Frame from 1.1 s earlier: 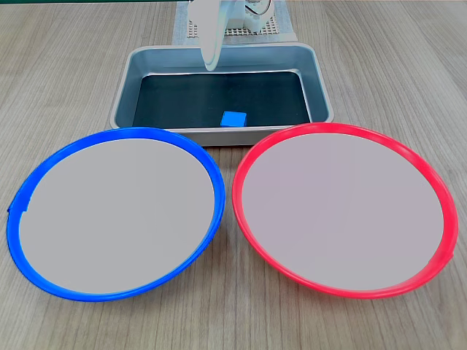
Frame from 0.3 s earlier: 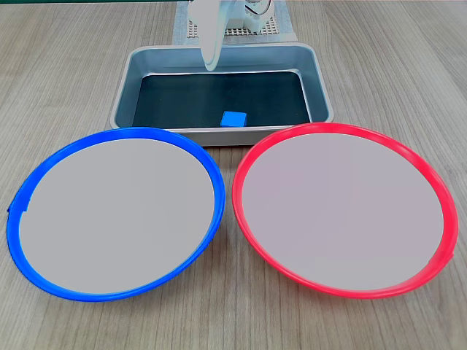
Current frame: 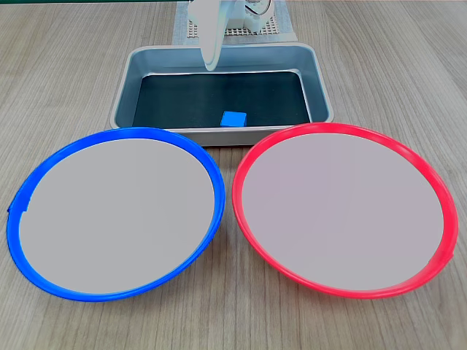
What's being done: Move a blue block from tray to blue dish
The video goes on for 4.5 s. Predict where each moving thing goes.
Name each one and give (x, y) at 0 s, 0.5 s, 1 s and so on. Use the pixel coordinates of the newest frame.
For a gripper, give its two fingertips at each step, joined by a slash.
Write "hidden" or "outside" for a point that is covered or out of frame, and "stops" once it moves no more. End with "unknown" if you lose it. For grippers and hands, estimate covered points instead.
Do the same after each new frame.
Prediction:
blue block: (233, 122) (233, 122) (233, 122) (233, 122) (234, 109) (238, 43) (182, 168) (145, 244) (136, 245) (136, 245)
white robot gripper: (209, 63)/(211, 69) (226, 64)/(227, 70) (207, 62)/(215, 59) (215, 106)/(258, 109) (216, 112)/(254, 113) (222, 42)/(255, 44) (151, 128)/(190, 127) (140, 148)/(170, 147) (217, 68)/(217, 70) (221, 67)/(223, 72)

